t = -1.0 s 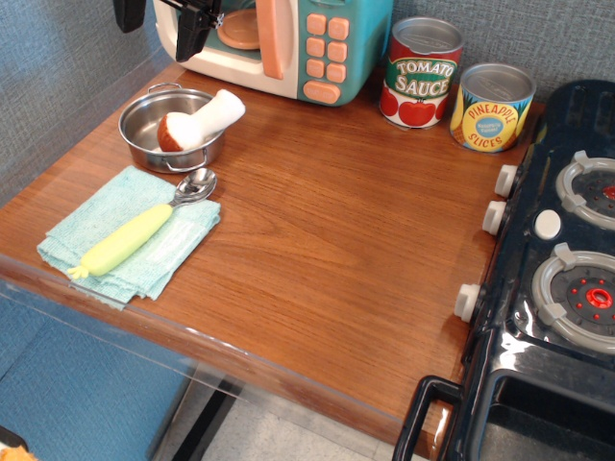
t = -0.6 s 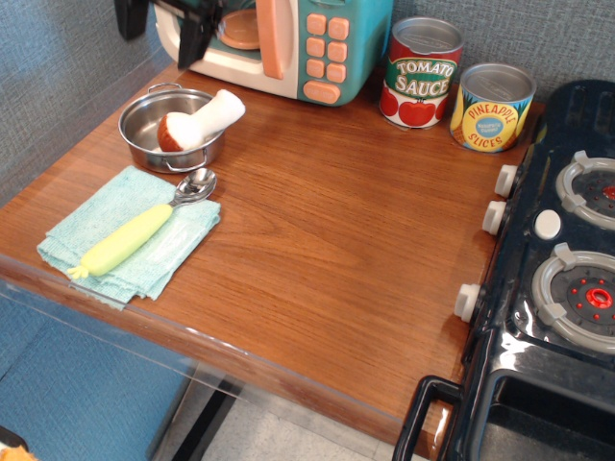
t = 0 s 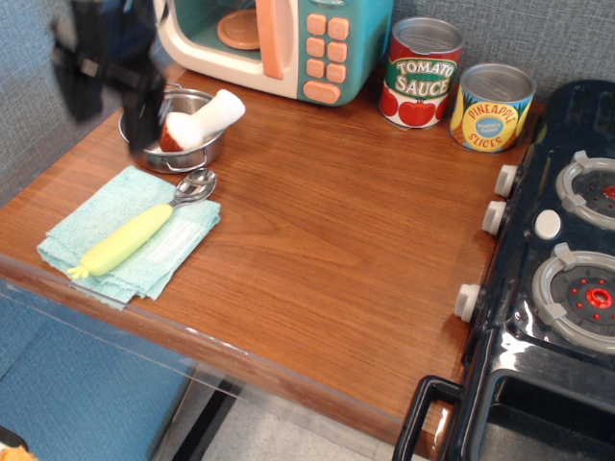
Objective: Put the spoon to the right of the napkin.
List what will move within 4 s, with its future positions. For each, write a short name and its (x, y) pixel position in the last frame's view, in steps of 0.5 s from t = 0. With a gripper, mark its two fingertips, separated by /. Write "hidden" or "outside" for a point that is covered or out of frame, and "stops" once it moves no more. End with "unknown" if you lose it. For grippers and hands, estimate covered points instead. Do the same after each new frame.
spoon with yellow-green handle: (144, 226) (144, 226) (144, 226) (147, 224) (151, 221) (233, 202) (279, 259) stops
black robot gripper: (84, 118)/(139, 151) (64, 209)/(119, 247) (73, 243)/(125, 283) (76, 253)/(117, 285) (84, 258)/(109, 277) (163, 241)/(190, 262) (217, 296)/(244, 316) (203, 277)/(250, 308) (188, 258)/(256, 300)

